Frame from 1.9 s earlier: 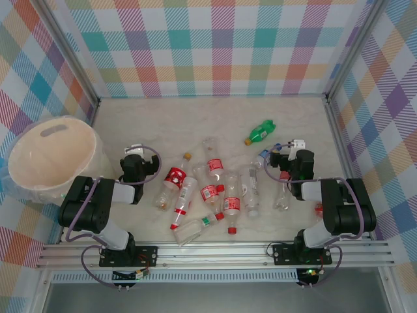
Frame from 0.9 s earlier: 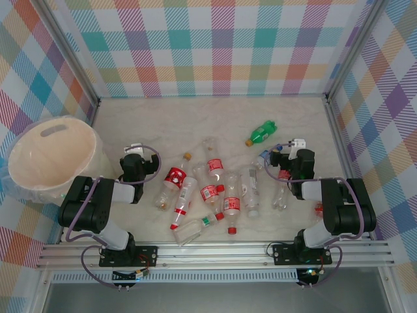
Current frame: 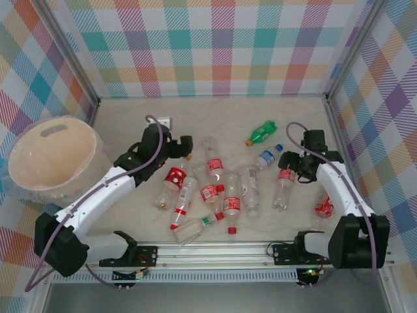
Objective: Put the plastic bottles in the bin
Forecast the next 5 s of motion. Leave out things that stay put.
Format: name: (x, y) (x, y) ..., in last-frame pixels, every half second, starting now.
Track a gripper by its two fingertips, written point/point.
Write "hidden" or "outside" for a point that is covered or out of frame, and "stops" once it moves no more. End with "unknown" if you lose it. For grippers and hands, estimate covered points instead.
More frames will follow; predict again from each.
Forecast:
beige bin with plastic liner: (61, 164) (61, 164) (61, 164) (61, 164) (61, 164) (61, 164) (61, 164) (61, 164) (62, 165) (64, 168) (75, 157)
clear bottle with red label and red cap: (285, 185) (285, 185) (291, 176) (275, 160) (260, 154) (255, 147) (201, 121) (70, 119) (53, 134) (74, 136) (90, 128)
robot's left gripper: (163, 140)/(187, 140) (197, 156)/(219, 158) (220, 158)/(239, 161) (245, 164)/(259, 167) (259, 171)/(270, 172) (259, 170)/(266, 171) (195, 121)/(204, 121) (67, 139)/(79, 132) (59, 159)/(69, 153) (87, 161)/(96, 155) (100, 153)/(108, 147)
robot's right gripper: (284, 164)/(304, 172) (278, 177)/(296, 186) (287, 171)/(299, 177) (272, 152)/(279, 158) (258, 149)/(264, 155) (258, 145)/(269, 154) (272, 119)/(284, 132) (265, 122)/(277, 135) stops

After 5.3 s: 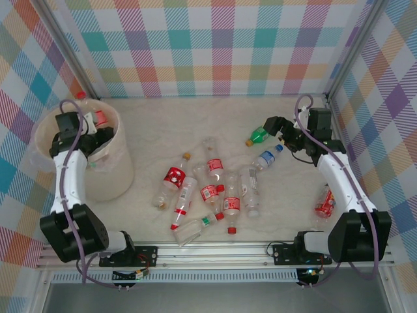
beige bin with plastic liner: (83, 149) (119, 129) (155, 110) (178, 107) stops
clear bottle with red label and red cap: (100, 122) (136, 106) (173, 91) (198, 95) (198, 102) hidden hidden hidden hidden hidden (182, 115)
white-capped bottle with red and yellow label: (325, 205) (325, 205) (325, 205) (325, 205) (325, 205) (325, 205) (324, 205) (321, 203) (314, 196) (307, 187) (295, 177)
robot's left gripper: (110, 141)/(117, 136) (137, 117)/(144, 114) (177, 105)/(183, 103) (198, 109)/(205, 109) (184, 112)/(203, 112) (175, 101)/(197, 103) (173, 93)/(195, 95) (170, 98)/(192, 100) (165, 95)/(188, 97) (162, 96)/(185, 98) (182, 118)/(201, 122)
robot's right gripper: (264, 126)/(278, 137) (265, 126)/(279, 137) (265, 127)/(280, 138) (269, 128)/(286, 139) (285, 132)/(306, 144) (321, 179)/(341, 198) (315, 190)/(334, 210) (310, 193)/(327, 212) (299, 168)/(317, 185) (302, 172)/(317, 188) (301, 161)/(309, 171)

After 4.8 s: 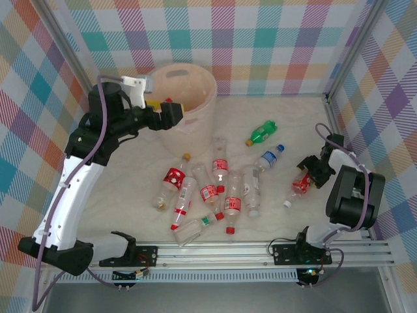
white-capped bottle with red and yellow label: (303, 183) (284, 168) (264, 154) (255, 146) (247, 128) (234, 110) (207, 94) (180, 78) (185, 97) (186, 108) hidden
robot's left gripper: (162, 104)/(183, 107) (209, 129)/(229, 133) (243, 150)/(260, 153) (250, 157)/(262, 159) (249, 151)/(259, 154) (234, 109)/(245, 111) (186, 64)/(198, 64) (174, 83)/(186, 85) (176, 104)/(187, 107) (172, 103)/(192, 109) (162, 85)/(186, 92)
robot's right gripper: (301, 170)/(312, 182) (290, 151)/(297, 160) (258, 134)/(264, 139) (251, 133)/(255, 138) (252, 125)/(264, 135) (279, 126)/(299, 137) (276, 132)/(297, 141) (275, 133)/(297, 141) (270, 135)/(291, 142) (270, 135)/(292, 143) (283, 139)/(301, 152)

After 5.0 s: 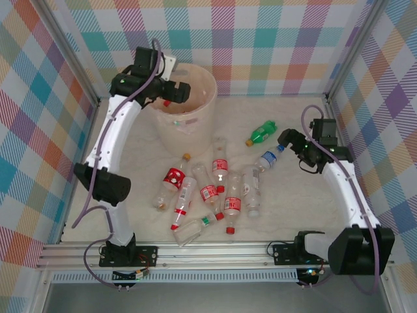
small bottle with blue label: (268, 159) (268, 159) (268, 159) (270, 153) (272, 138) (267, 136) (266, 134) (260, 116) (195, 71) (181, 88) (184, 101)
robot's left gripper: (161, 84)/(185, 91) (175, 125)/(200, 136) (204, 156)/(226, 164) (216, 156)/(238, 163) (247, 145)/(264, 150) (255, 149)/(270, 152) (259, 150)/(268, 152) (255, 132)/(265, 135) (191, 82)/(202, 81) (171, 103)/(183, 105) (175, 115)/(187, 117)
robot's right gripper: (283, 139)/(301, 153) (273, 145)/(288, 159) (264, 149)/(276, 162) (270, 144)/(278, 152) (269, 130)/(278, 135) (263, 129)/(270, 133) (265, 129)/(279, 137) (285, 130)/(301, 140) (284, 130)/(299, 141) stops

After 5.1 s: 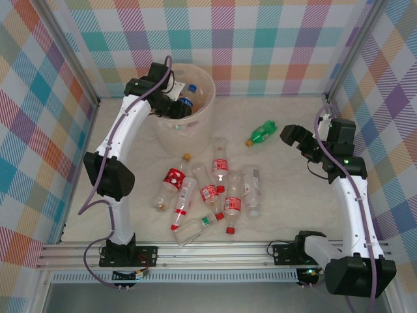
small bottle with blue label: (185, 103) (181, 112) hidden hidden hidden hidden hidden hidden hidden hidden hidden
green bottle with yellow cap: (262, 133) (262, 133) (262, 133) (262, 133) (262, 133) (262, 133) (262, 133) (264, 132) (259, 126) (254, 138) (254, 141)
robot's left gripper: (176, 115)/(188, 118) (174, 116)/(190, 120) (171, 105)/(191, 110) (164, 98)/(189, 108) (157, 148)/(182, 154) (166, 171)/(188, 172) (170, 172)/(190, 173) (179, 168)/(198, 169) (206, 153)/(221, 156) (239, 154)/(253, 157) (250, 150)/(260, 151)
robot's right gripper: (283, 133)/(299, 144) (282, 133)/(298, 144) (283, 132)/(299, 144) (276, 134)/(292, 148) (265, 120)/(282, 133) (258, 122)/(275, 134) (258, 128)/(272, 137) (261, 126)/(272, 133) (255, 119)/(263, 123) (250, 132)/(255, 137) (249, 132)/(254, 137)

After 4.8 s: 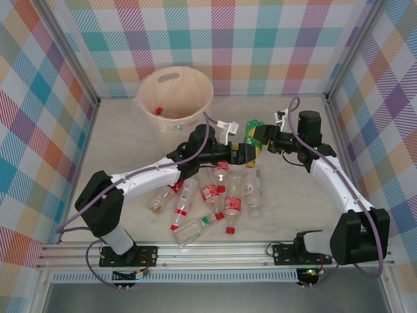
green bottle with yellow cap: (253, 142) (255, 140) (256, 138) (239, 110) (195, 72) (182, 97) (185, 108) (184, 115) hidden hidden hidden
robot's left gripper: (248, 150)/(260, 152) (252, 151)/(260, 151) (255, 150)/(262, 150) (247, 115)/(255, 118) (181, 80)/(191, 81) (176, 108)/(186, 111) (180, 123)/(190, 127) (176, 118)/(194, 126) (164, 96)/(186, 102) (147, 125)/(173, 126) (162, 165)/(185, 162)
robot's right gripper: (249, 134)/(254, 139) (249, 131)/(253, 137) (255, 130)/(264, 140) (289, 124)/(305, 137) (287, 128)/(304, 141) (286, 128)/(303, 141) (285, 129)/(303, 142) (284, 129)/(302, 142) (275, 132)/(292, 143) (248, 162)/(264, 168) (247, 180)/(265, 184)

